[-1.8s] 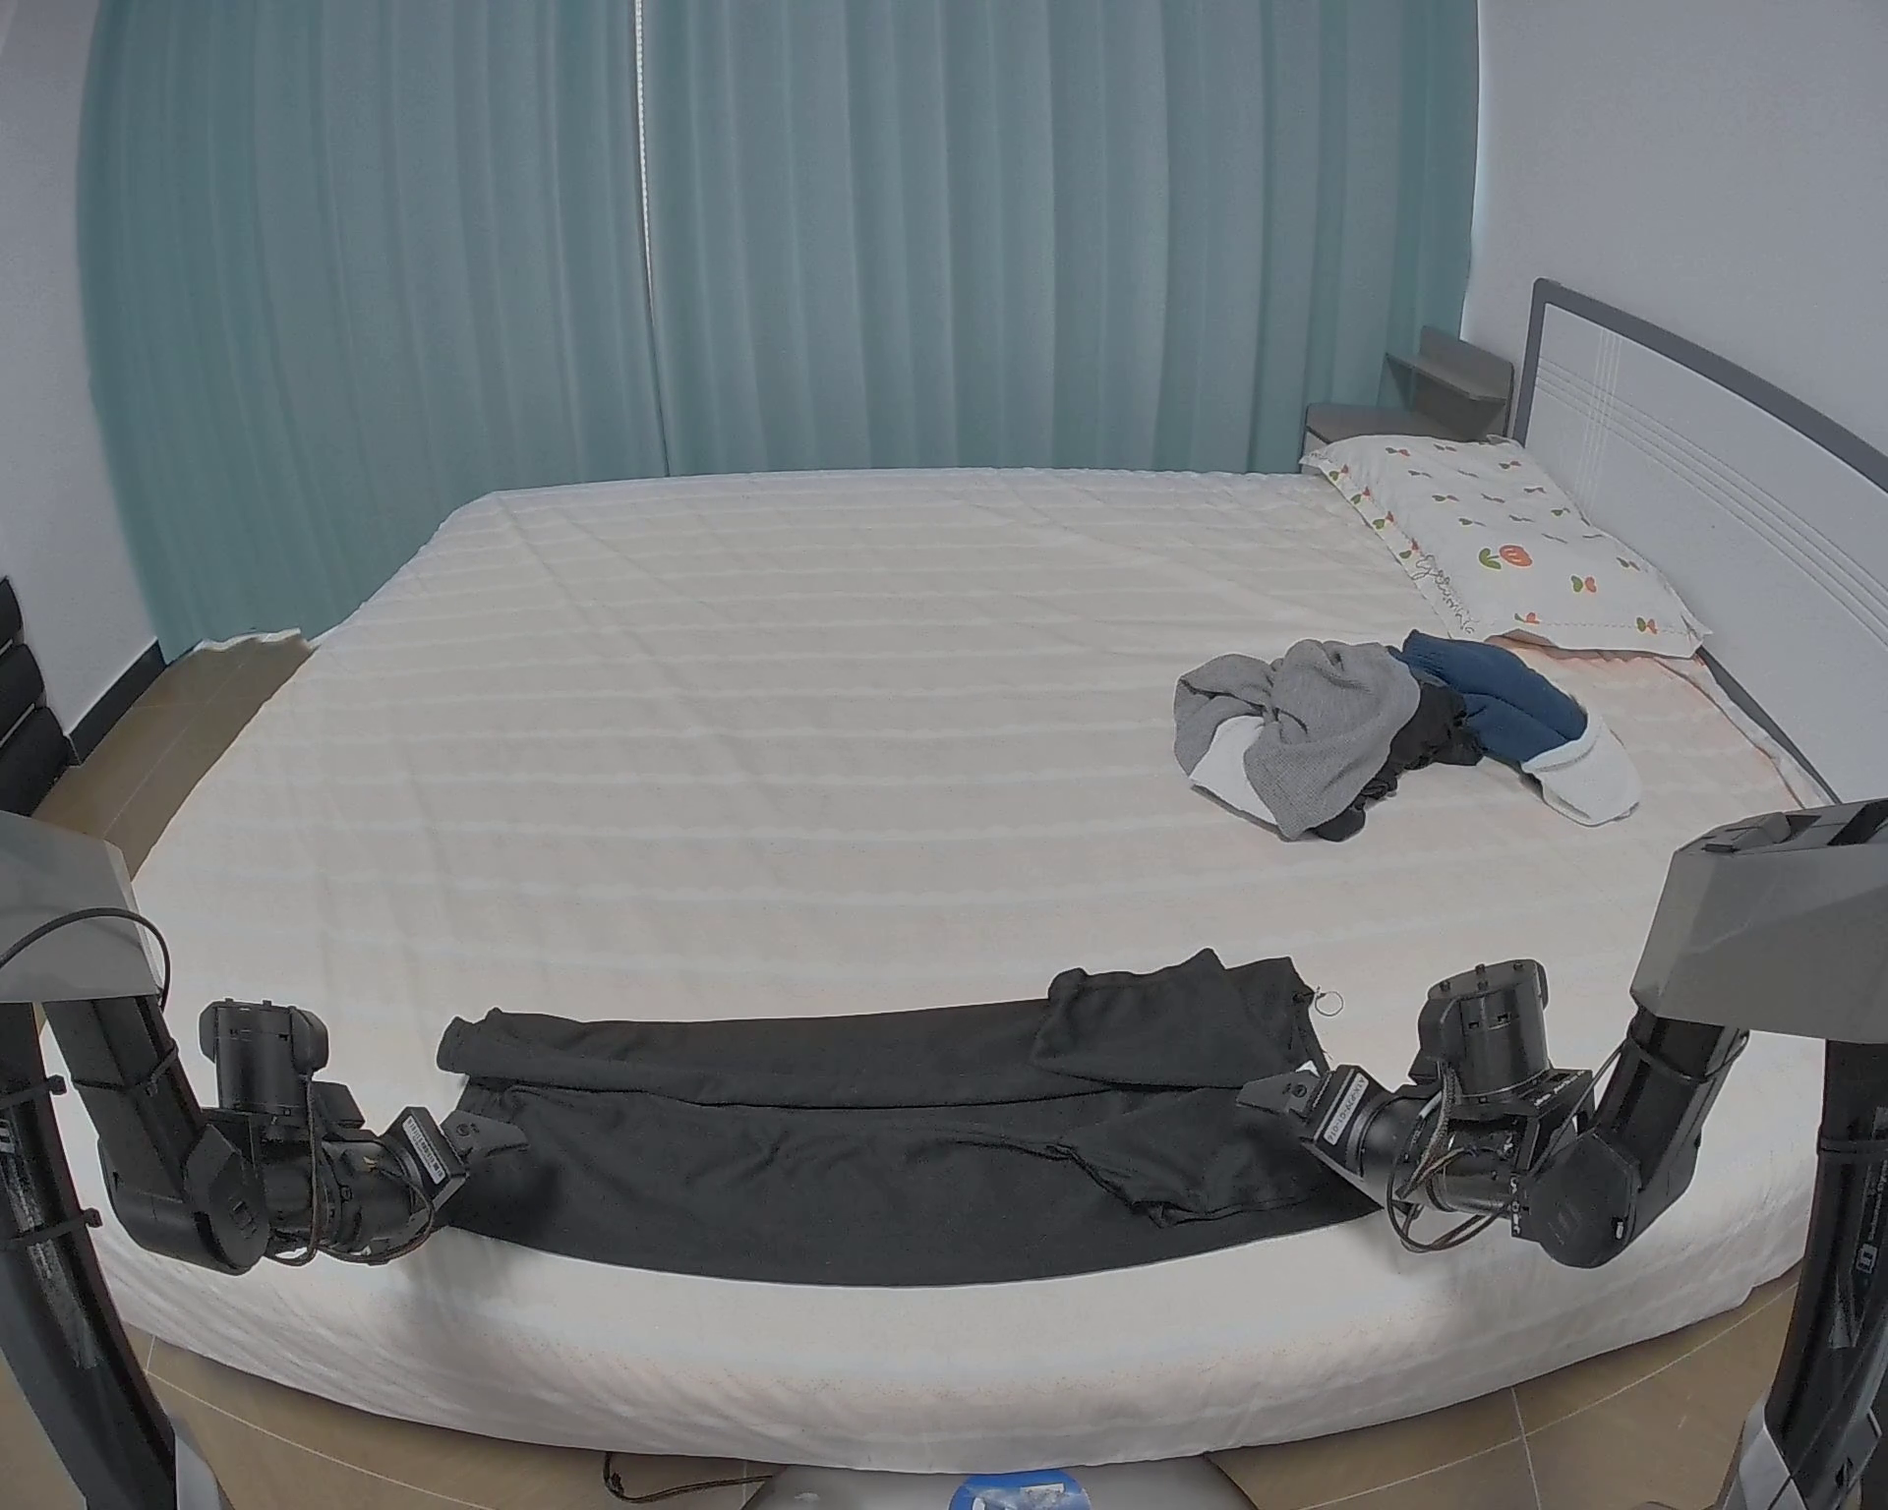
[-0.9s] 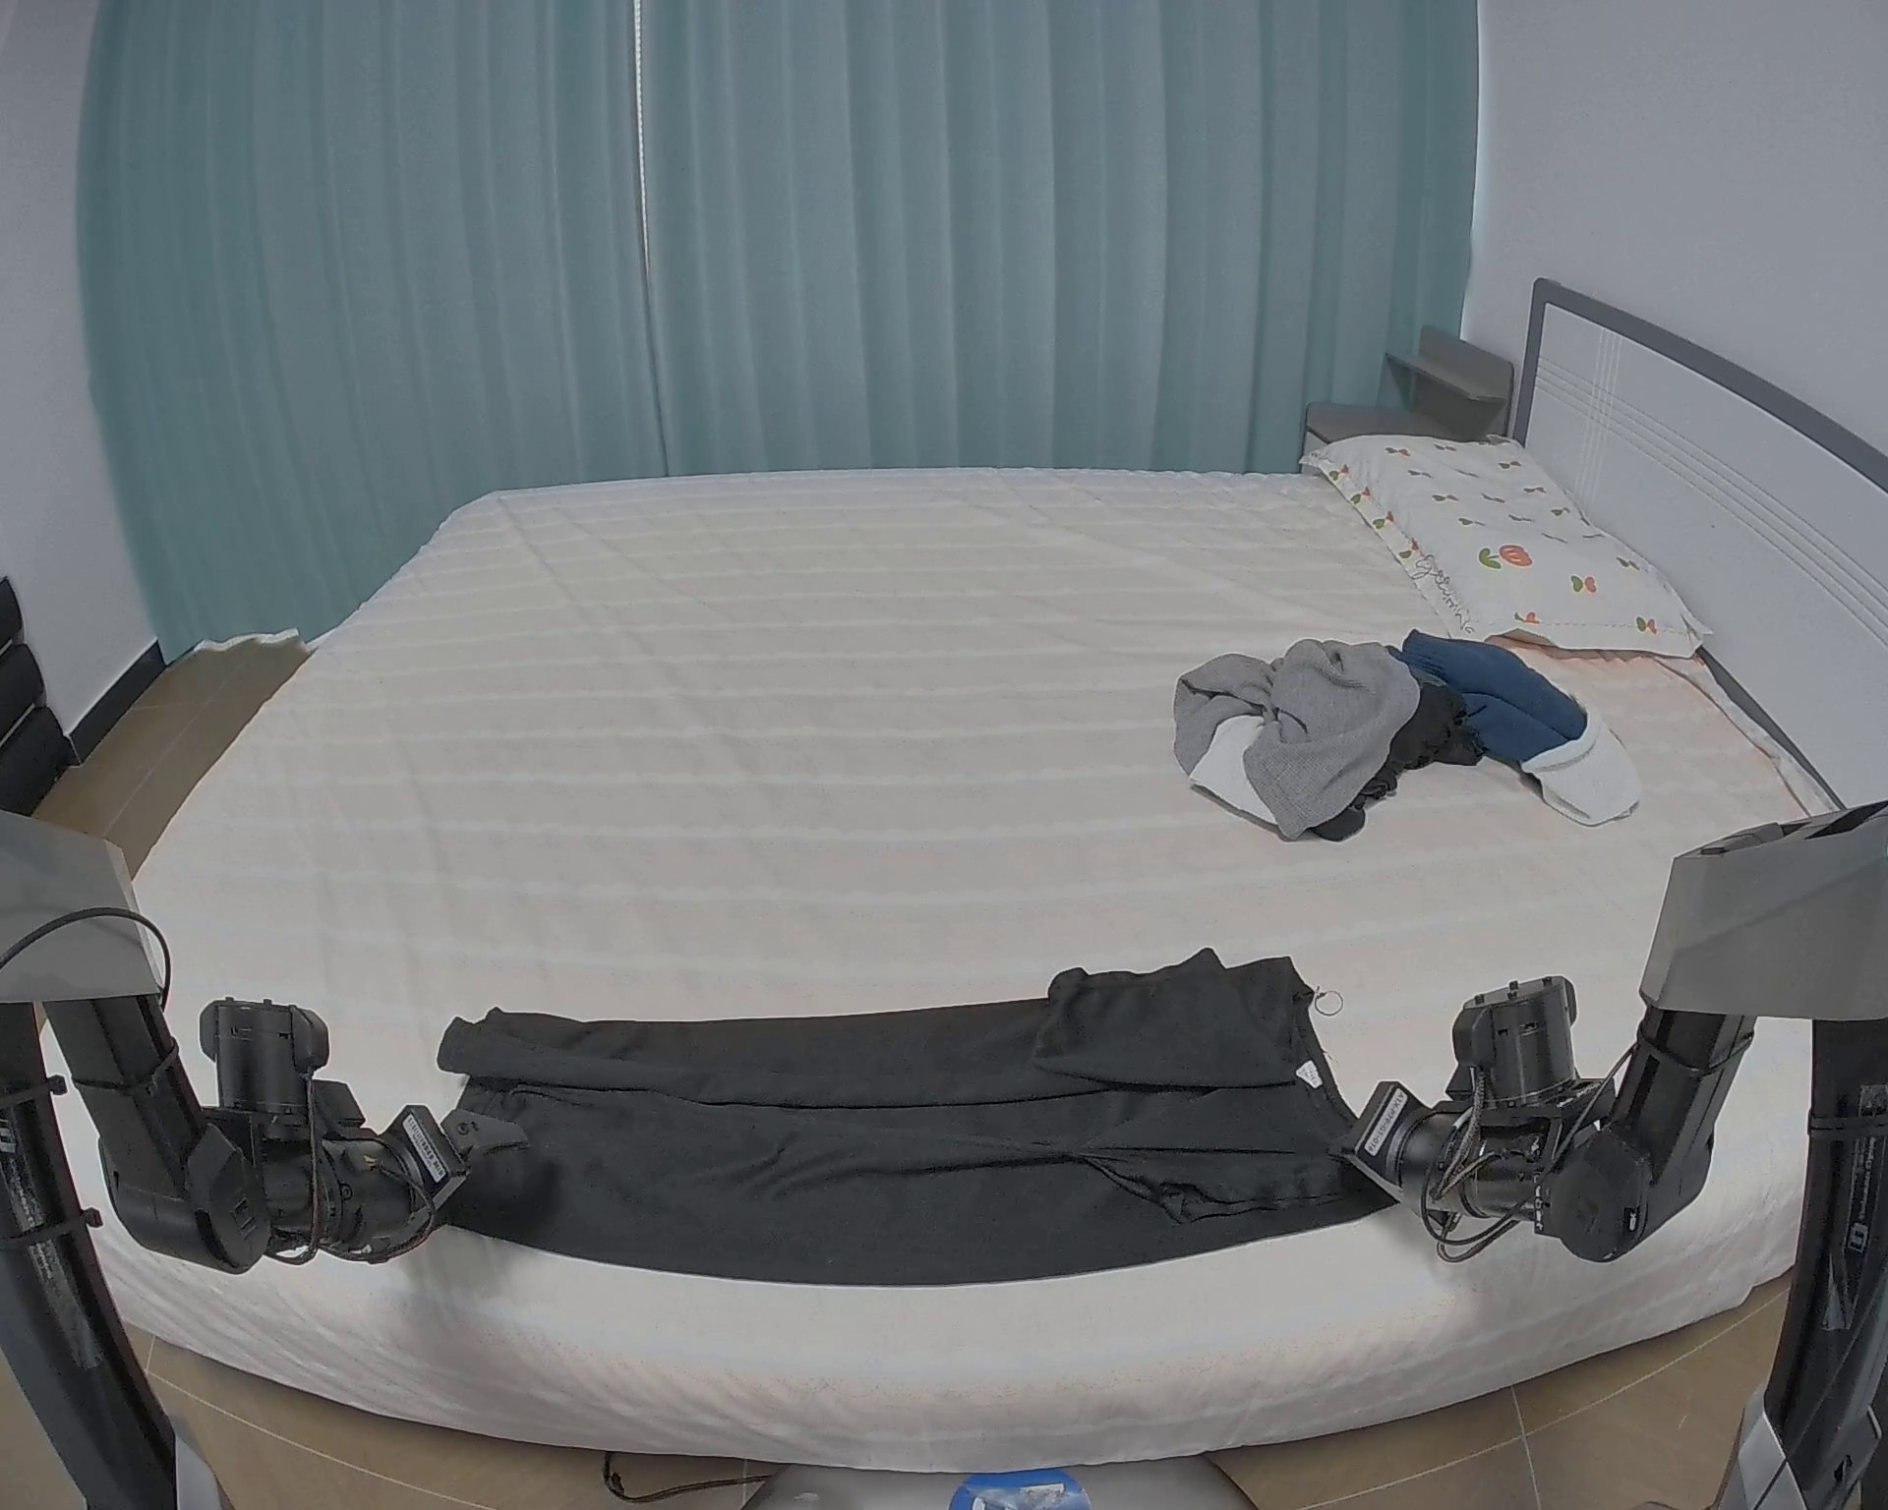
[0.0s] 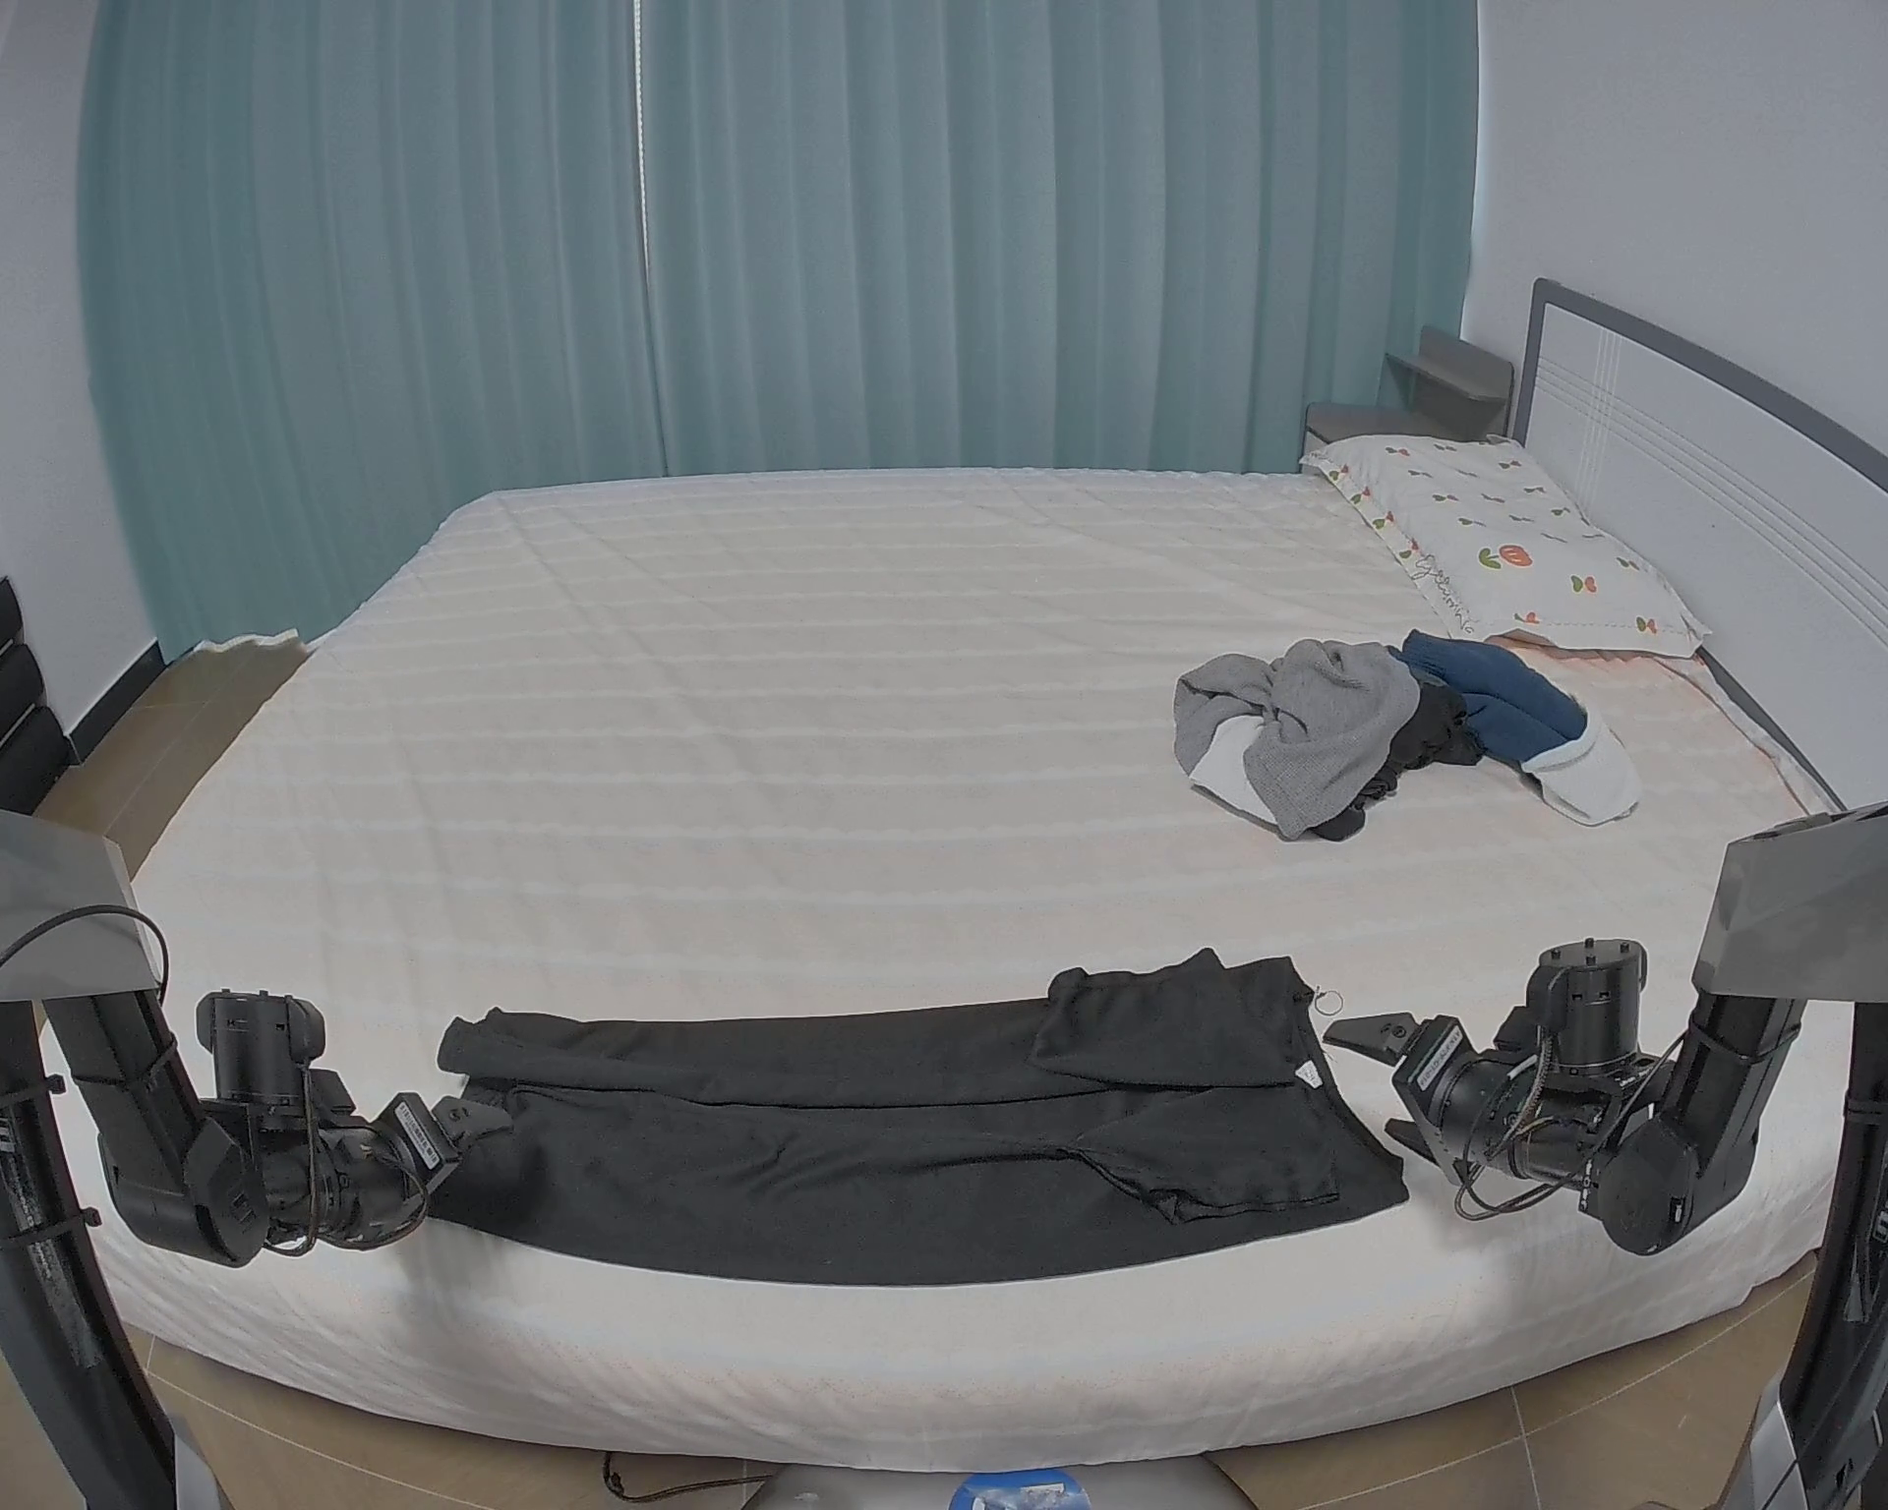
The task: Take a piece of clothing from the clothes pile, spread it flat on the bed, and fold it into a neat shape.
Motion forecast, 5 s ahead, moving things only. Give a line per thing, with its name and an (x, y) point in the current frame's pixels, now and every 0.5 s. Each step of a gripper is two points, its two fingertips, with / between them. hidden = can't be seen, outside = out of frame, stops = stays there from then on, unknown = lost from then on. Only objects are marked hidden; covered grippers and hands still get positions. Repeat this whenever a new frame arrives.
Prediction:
robot's left gripper: (433, 1200)/(508, 1125) (401, 1127)/(473, 1047) (458, 1078)/(541, 1011) (430, 1036)/(507, 962) (450, 1014)/(530, 953) (448, 1033)/(530, 980) (481, 1011)/(486, 1007) (460, 962)/(464, 959) (455, 922)/(459, 917) stops
robot's right gripper: (1336, 1020)/(1392, 1111) (1371, 1000)/(1413, 1101) (1356, 1012)/(1399, 1110) (1351, 1021)/(1395, 1118) (1351, 1022)/(1394, 1119) (1346, 1023)/(1390, 1120) (1345, 1026)/(1389, 1122) (1345, 1024)/(1390, 1120) (1327, 1013)/(1384, 1110) (1219, 975)/(1298, 1070) (1208, 990)/(1285, 1082)

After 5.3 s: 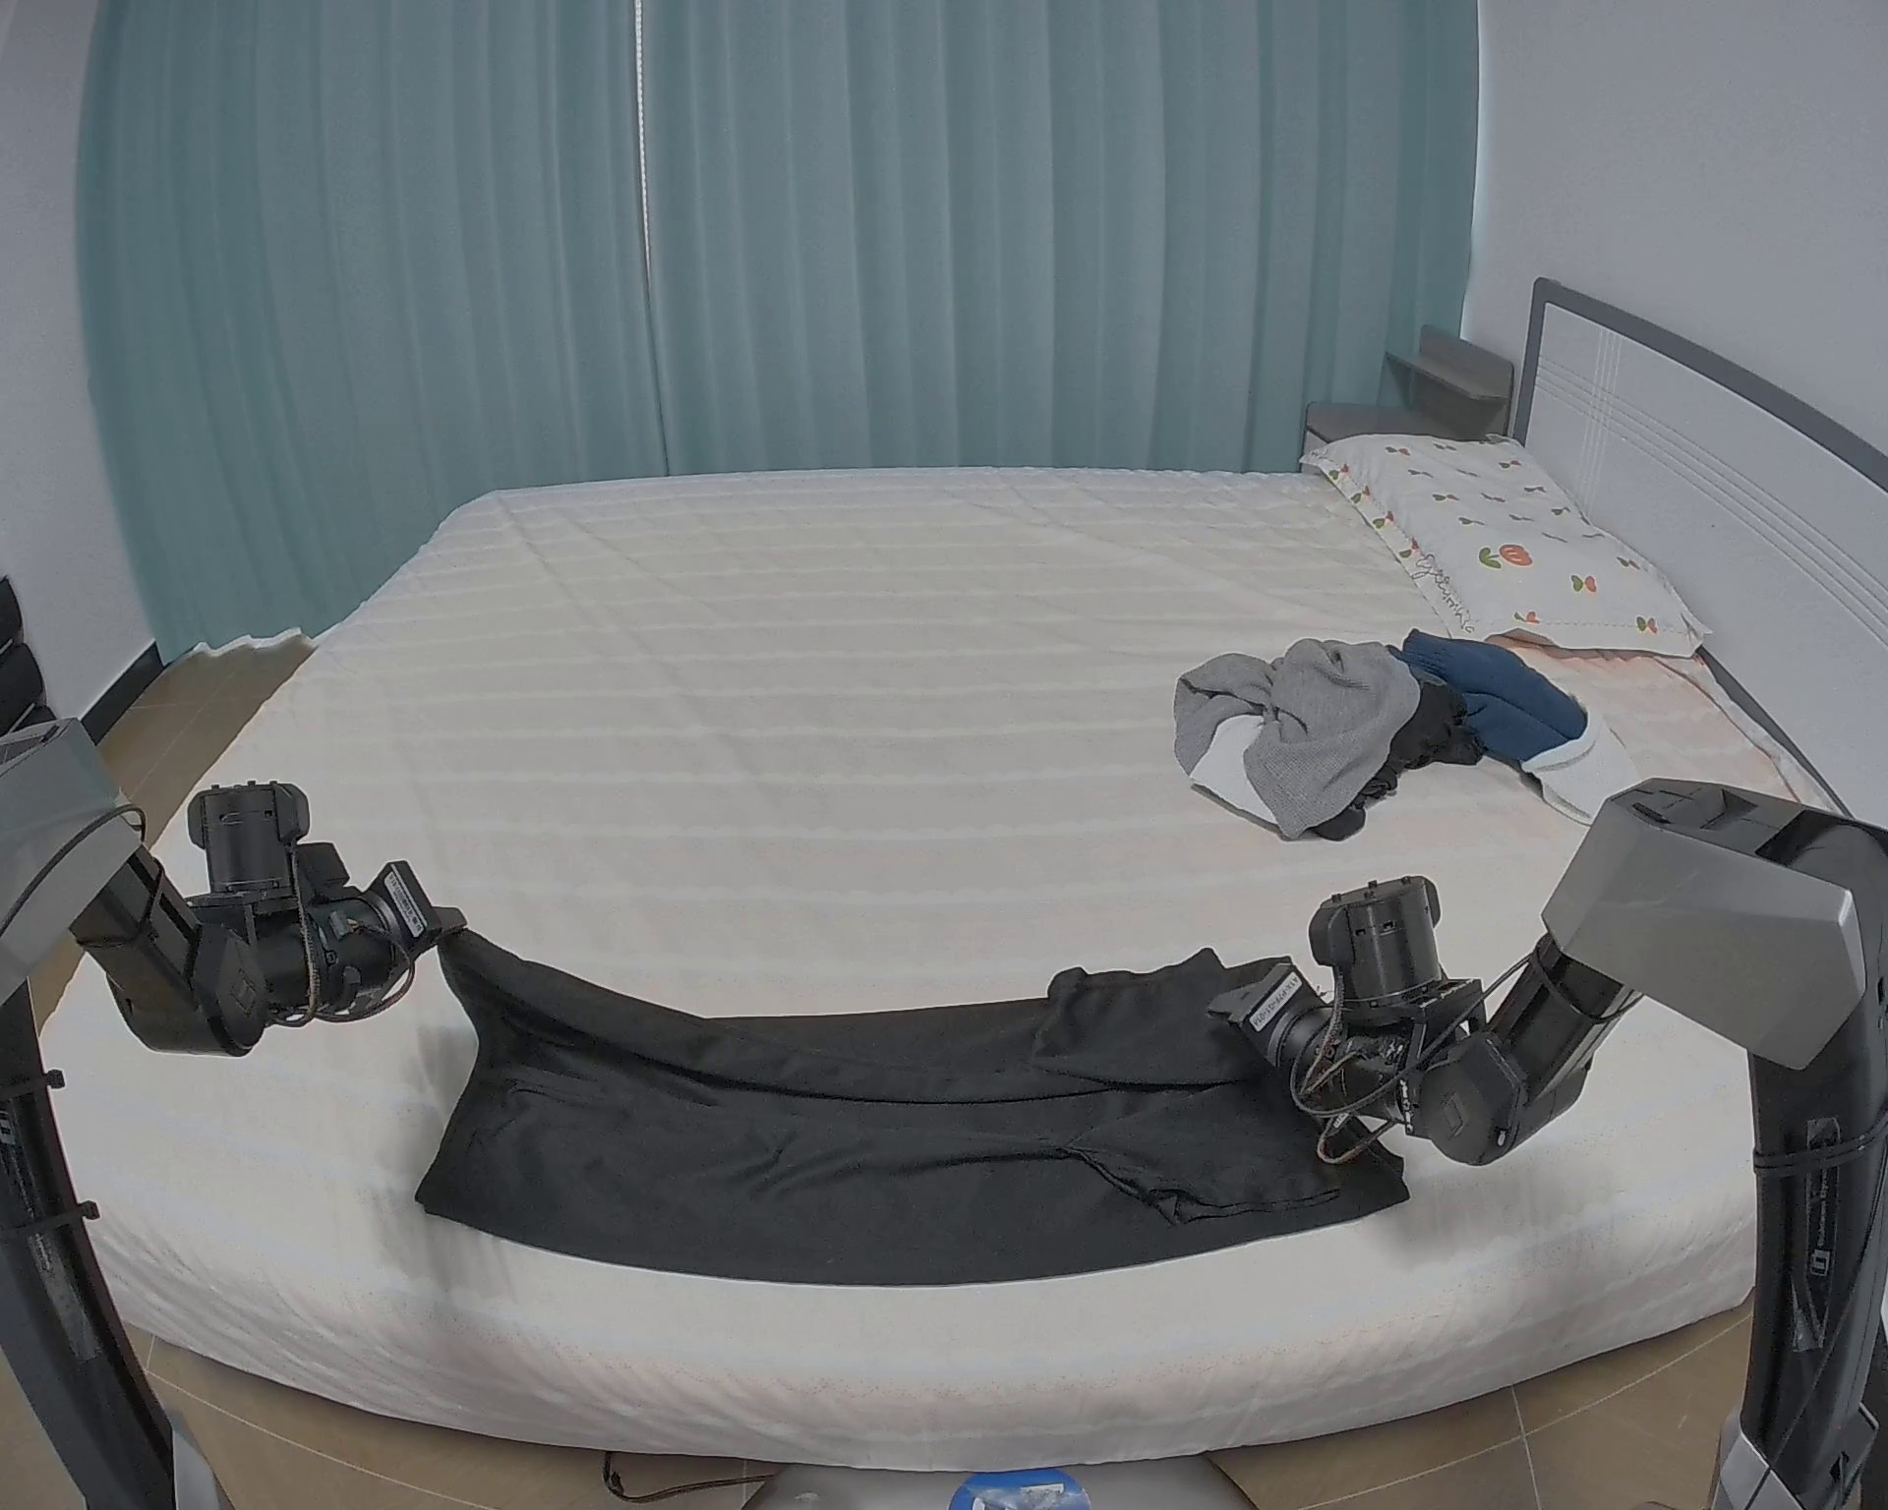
robot's left gripper: (457, 926)/(461, 921) (455, 923)/(459, 918) (451, 878)/(454, 873) (447, 853)/(450, 848) (442, 974)/(446, 971) (435, 1015)/(439, 1012) (440, 1060)/(445, 1059) (402, 1078)/(480, 1040) (448, 1012)/(526, 952) (480, 1022)/(537, 981) (473, 968)/(477, 964)
robot's right gripper: (1221, 996)/(1268, 1055) (1248, 1014)/(1253, 1019) (1246, 878)/(1250, 884) (1255, 865)/(1259, 870) (1278, 988)/(1283, 994) (1283, 1072)/(1288, 1076) (1285, 1081)/(1289, 1085) (1268, 993)/(1350, 1080) (1291, 954)/(1362, 1047) stops

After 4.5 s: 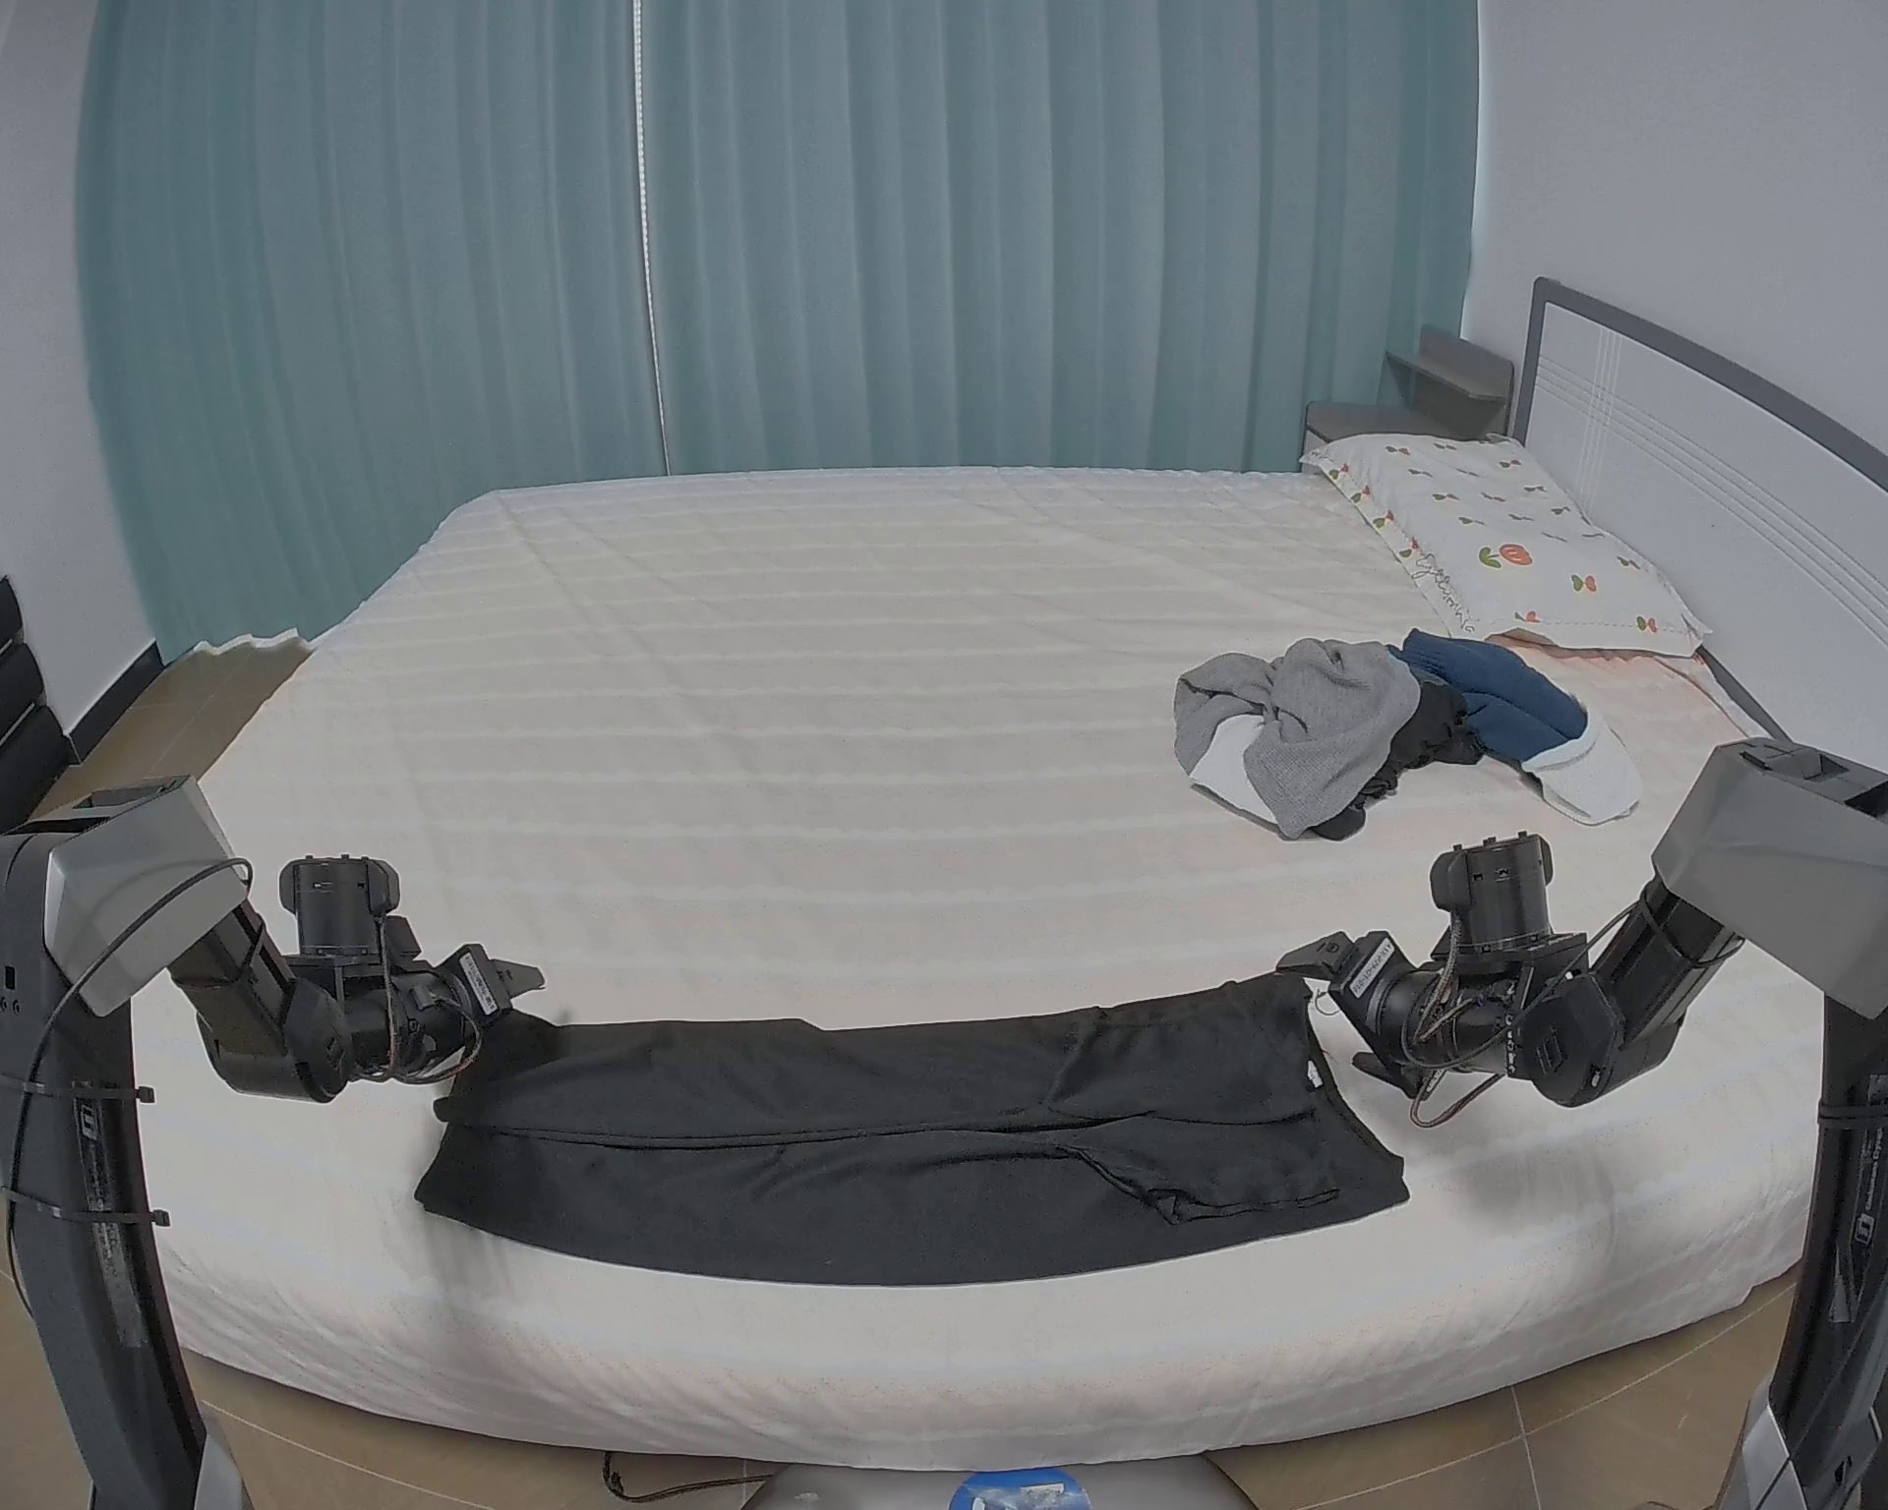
robot's left gripper: (480, 1022)/(537, 981) (473, 968)/(477, 964) (473, 982)/(477, 978) (450, 1032)/(524, 966) (497, 1015)/(503, 1010) (480, 999)/(485, 994) (482, 996)/(487, 992) (483, 998)/(488, 993) (484, 997)/(489, 992) (484, 995)/(491, 988) (439, 1016)/(505, 936)
robot's right gripper: (1288, 954)/(1358, 1045) (1276, 956)/(1348, 1044) (1274, 964)/(1345, 1050) (1276, 942)/(1340, 1031) (1279, 963)/(1340, 1051) (1275, 966)/(1336, 1053) (1262, 949)/(1321, 1034) (1252, 982)/(1310, 1050) (1299, 1019)/(1302, 1023) (1311, 1018)/(1314, 1023) (1302, 964)/(1360, 1049)

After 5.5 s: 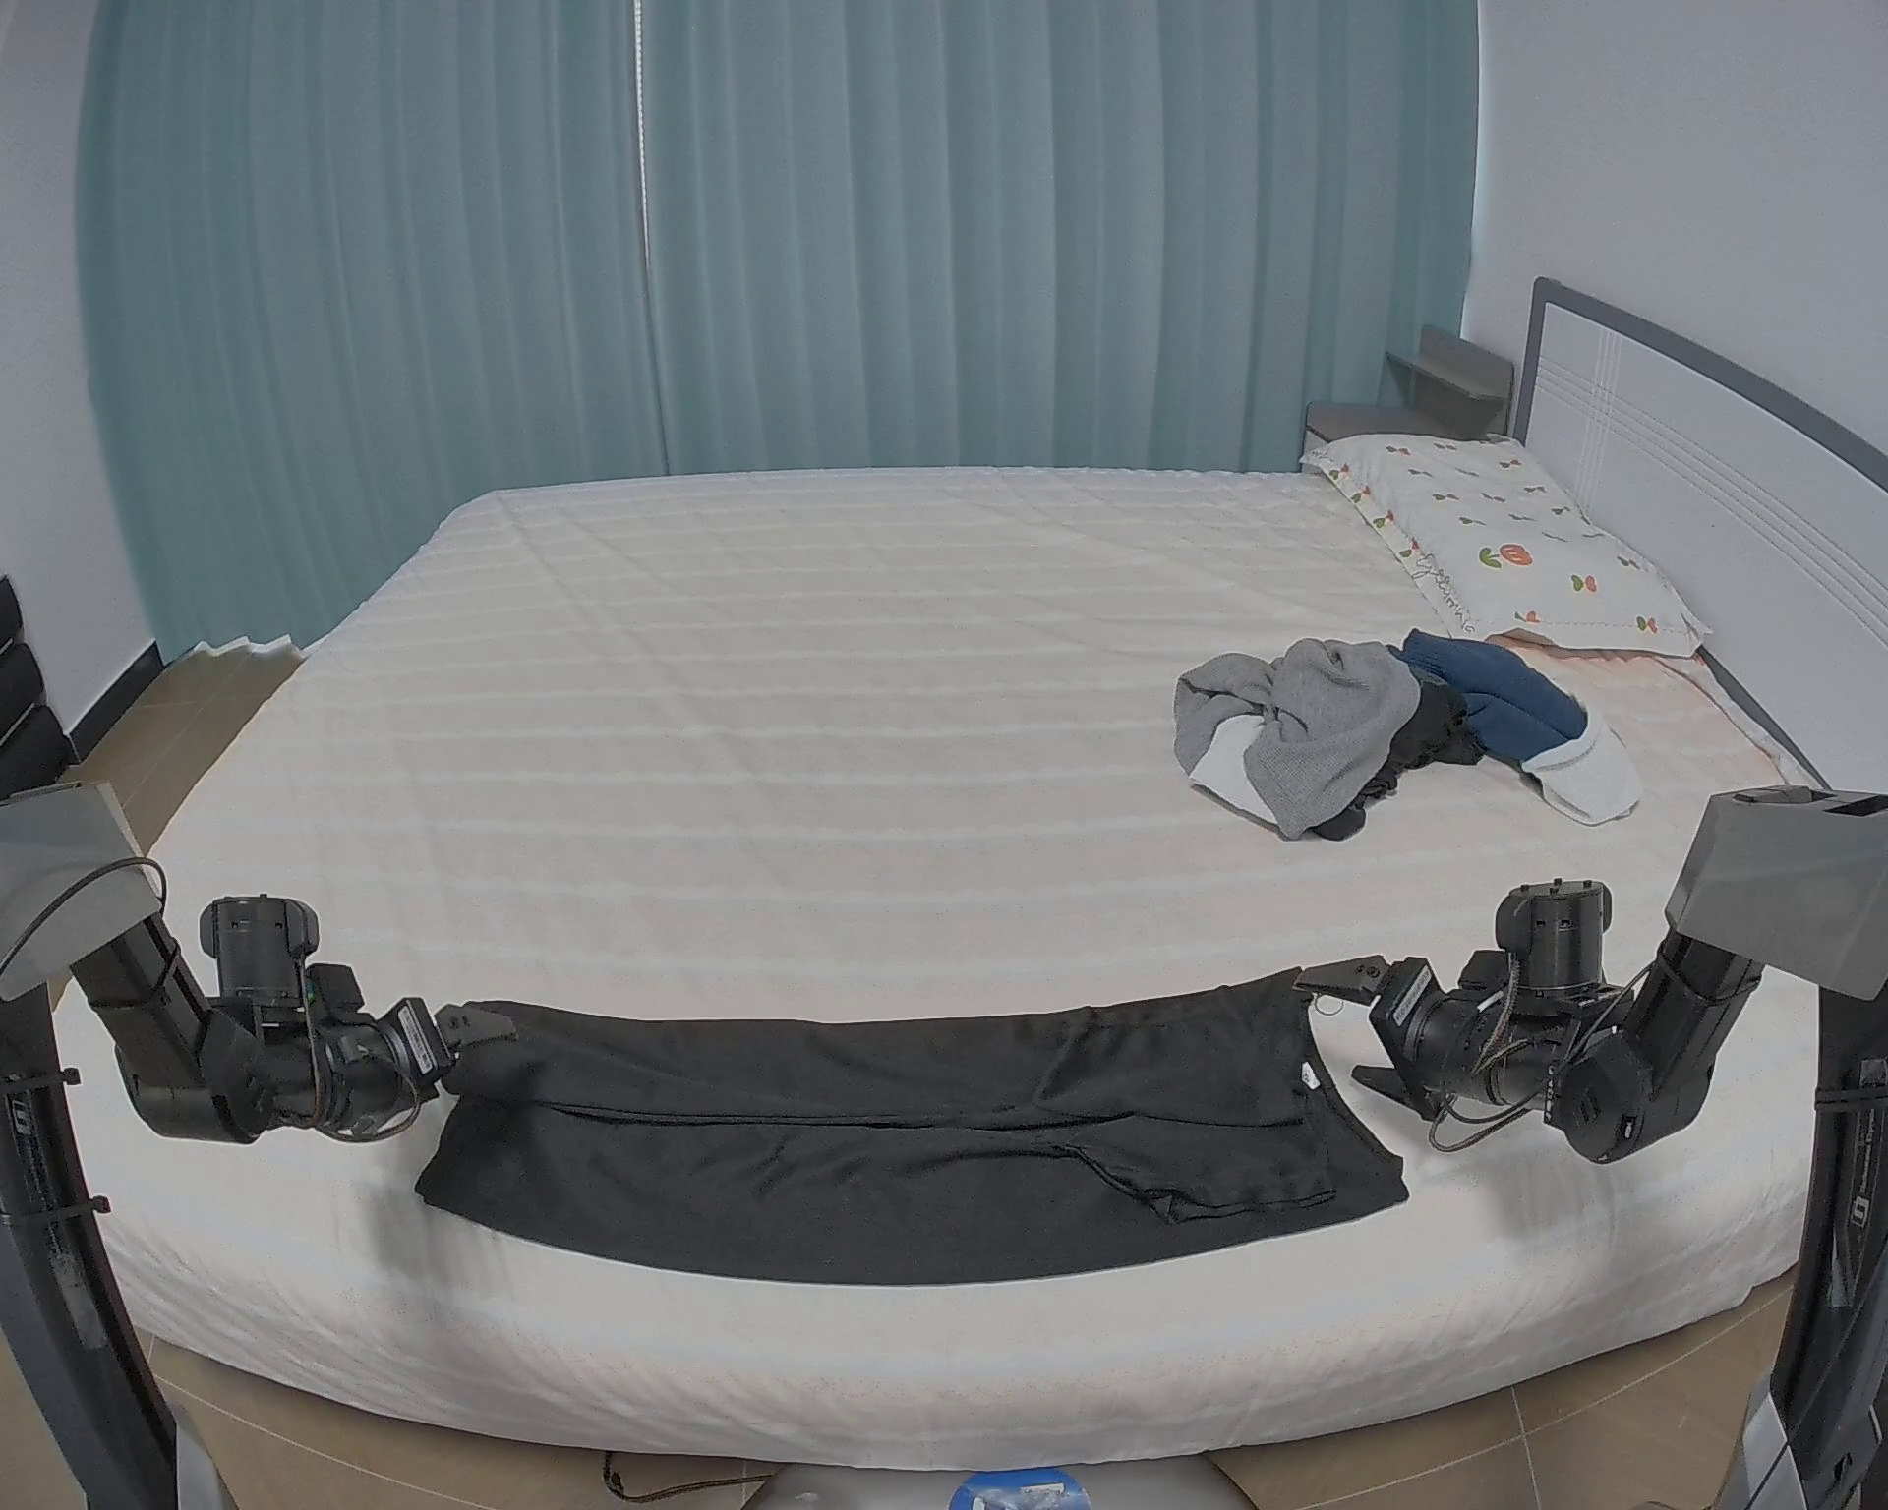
robot's left gripper: (436, 1088)/(512, 1030) (446, 1125)/(527, 1085) (452, 1136)/(498, 1116) (447, 1158)/(452, 1157) (424, 1168)/(429, 1166) (414, 1189)/(419, 1189) (370, 1178)/(456, 1152) (394, 1091)/(476, 1047) (419, 1124)/(506, 1100) (444, 1148)/(534, 1128) (481, 1135)/(487, 1134)

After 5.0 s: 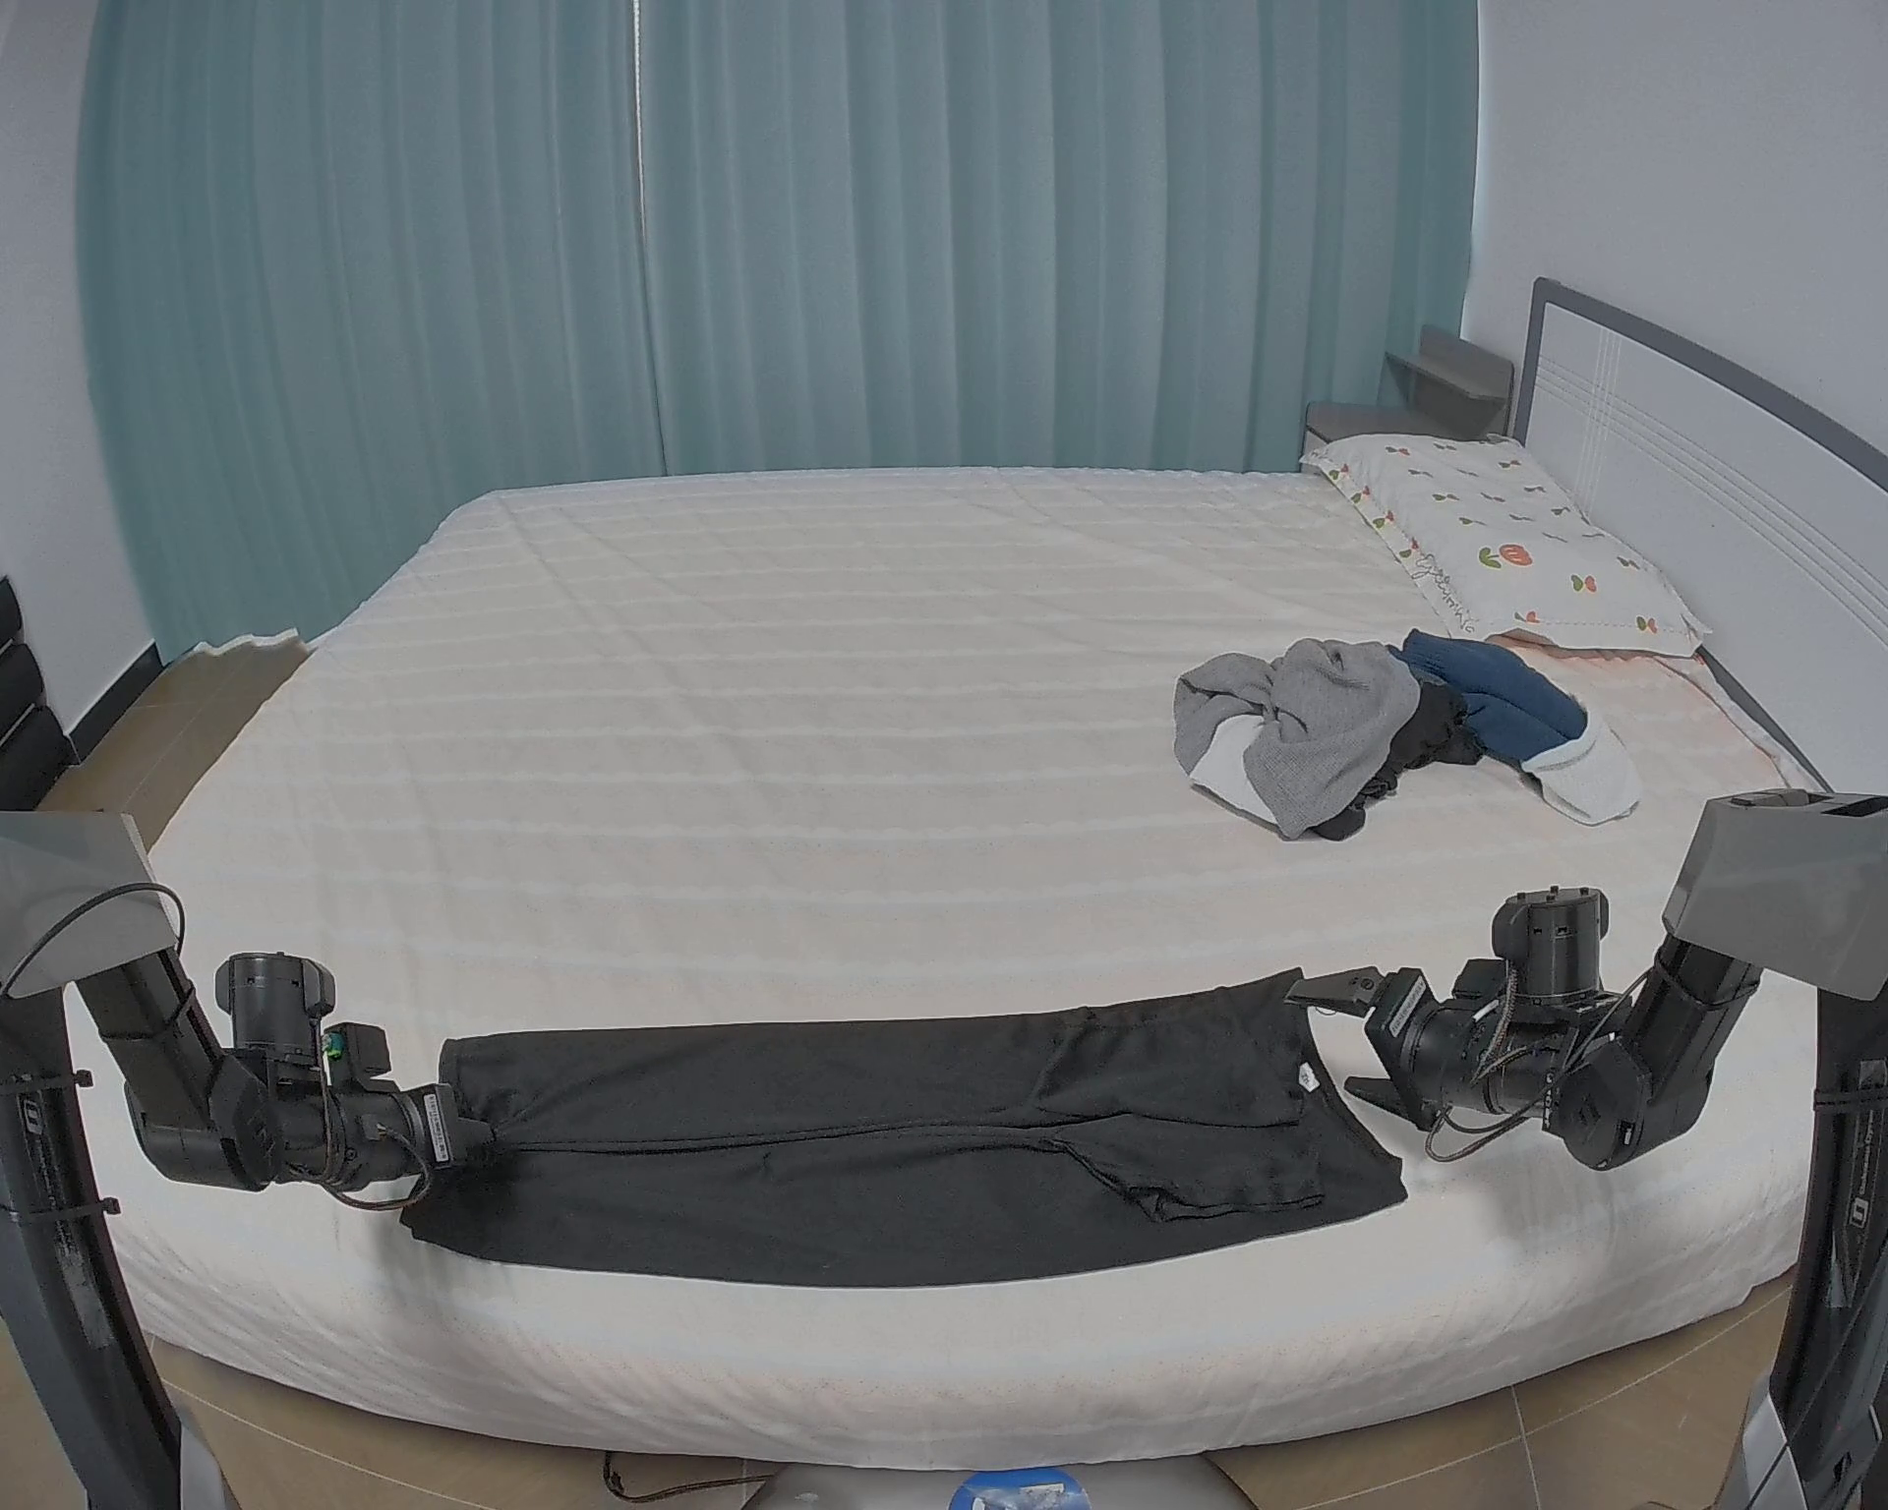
black garment: (903, 1141) (906, 1122) (910, 1102) (908, 1091) (870, 1085) (804, 1081) (726, 1076) (684, 1081) (678, 1092) (707, 1094) (735, 1096)
robot's left gripper: (481, 1135)/(487, 1134) (474, 1131)/(480, 1129) (476, 1102)/(482, 1099) (496, 1058)/(502, 1053) (522, 1018)/(529, 1014) (603, 993)/(611, 990) (718, 984)/(727, 982) (803, 1007)/(828, 1002) (761, 1024)/(894, 976) (649, 1014)/(758, 926) (582, 1035)/(656, 925)

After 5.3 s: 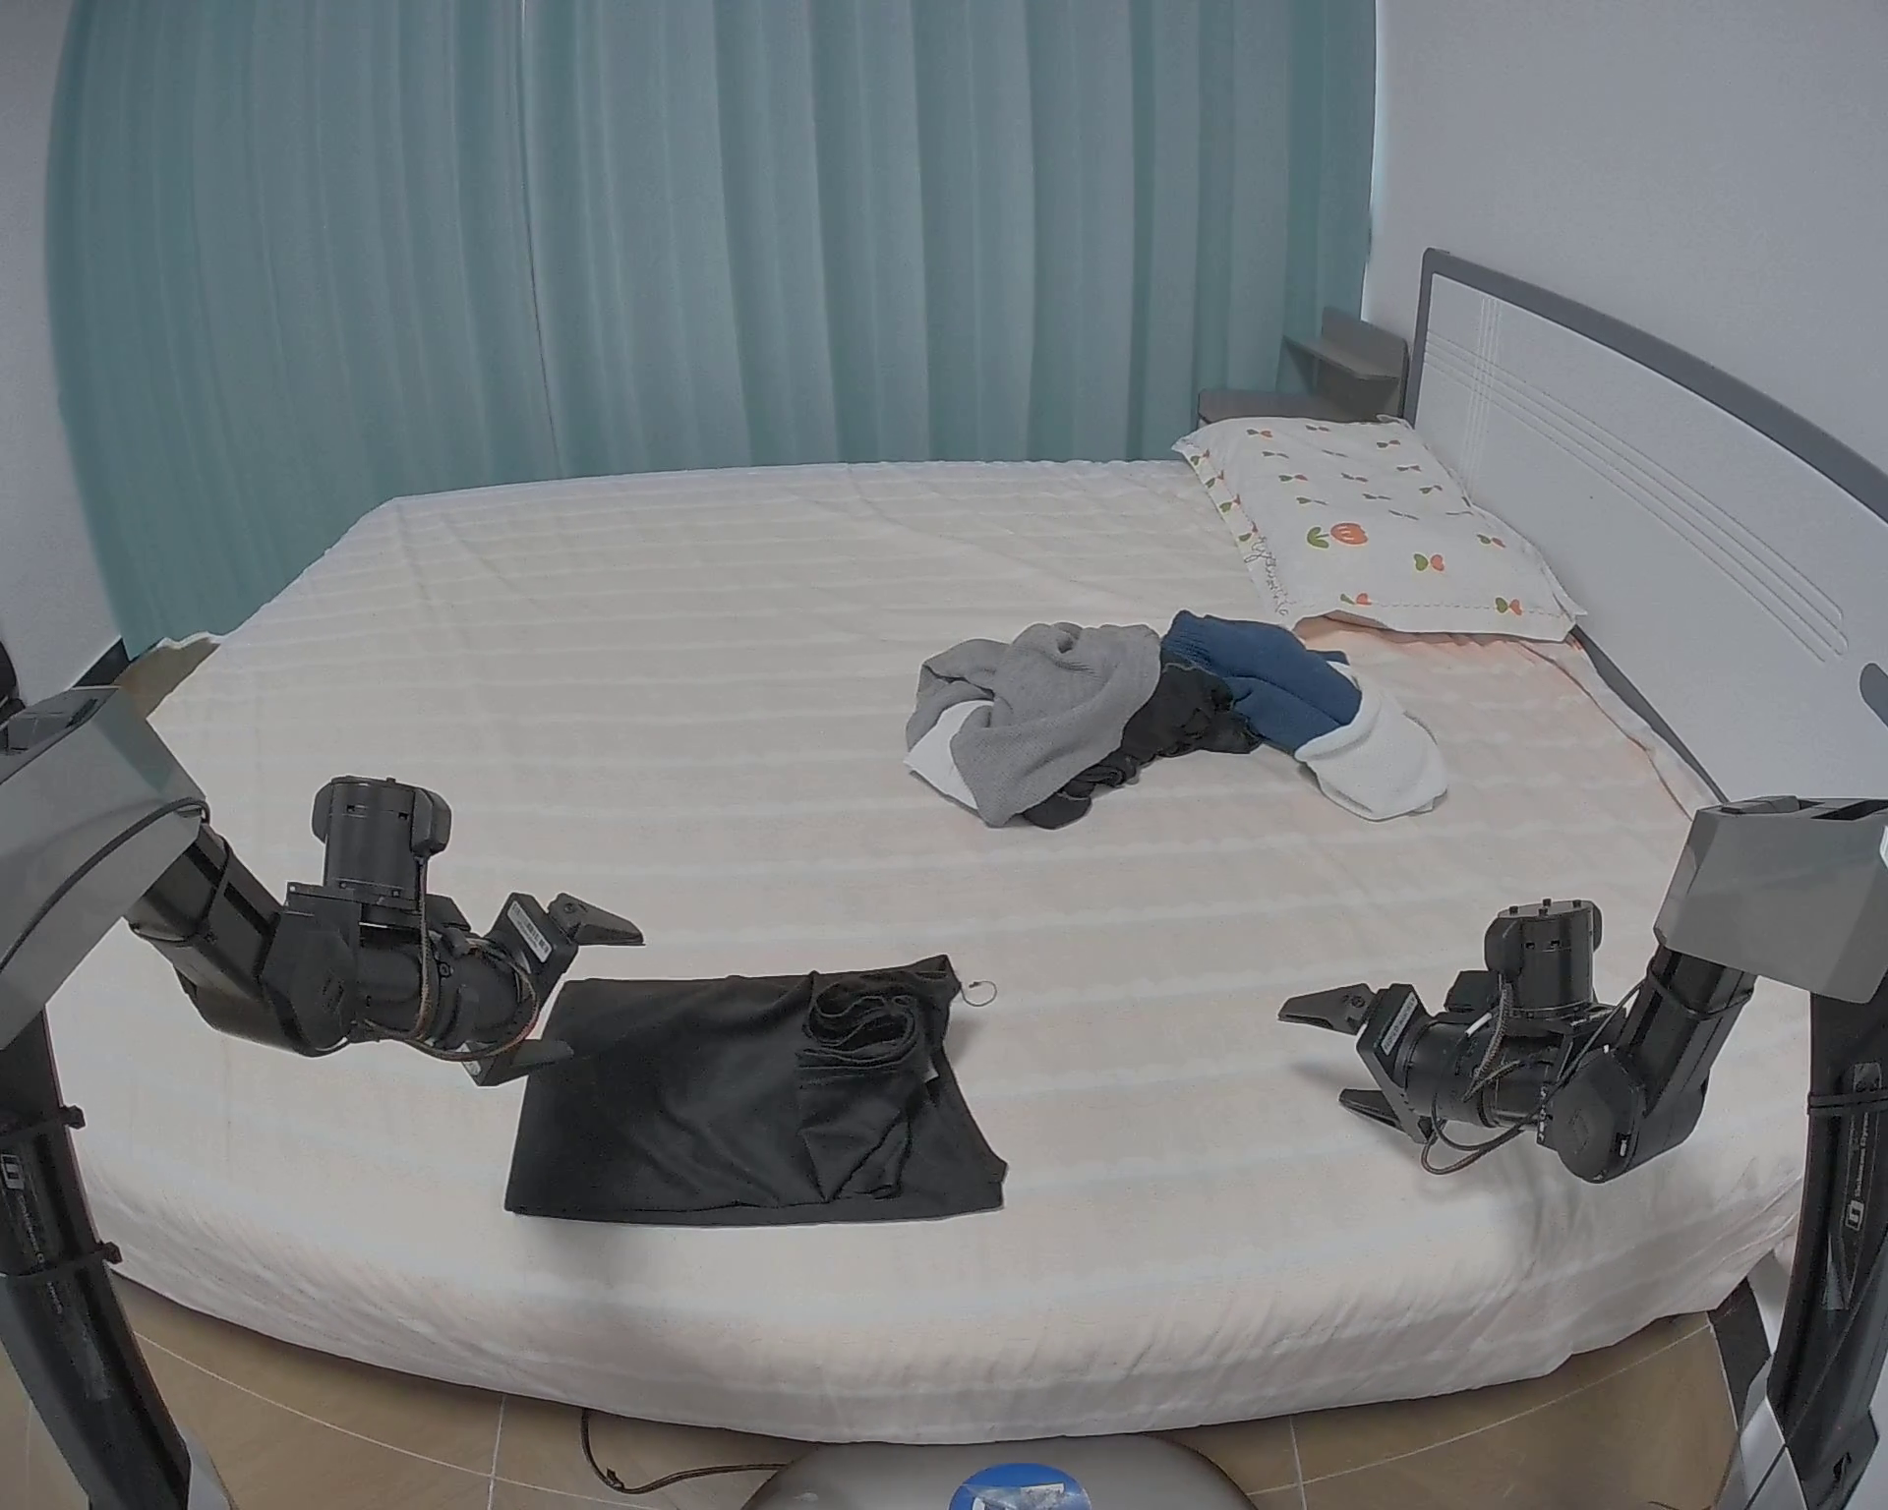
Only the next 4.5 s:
black garment: (752, 1097) (882, 1106) (1024, 1109) (1106, 1118) stops
robot's left gripper: (571, 1049)/(640, 941) (567, 1069)/(633, 964) (568, 1074)/(635, 970) (571, 1081)/(639, 978) (571, 1082)/(640, 980) (571, 1085)/(641, 985) stops
robot's right gripper: (1289, 998)/(1346, 1081) (1281, 985)/(1344, 1068) (1205, 1019)/(1321, 1060) (1178, 1028)/(1317, 1040) (1181, 1063)/(1317, 1062) (1293, 1100)/(1421, 1105) (1369, 1070)/(1488, 1089) (1223, 960)/(1341, 1008) (1100, 1004)/(1210, 1063) (1182, 913)/(1273, 981)

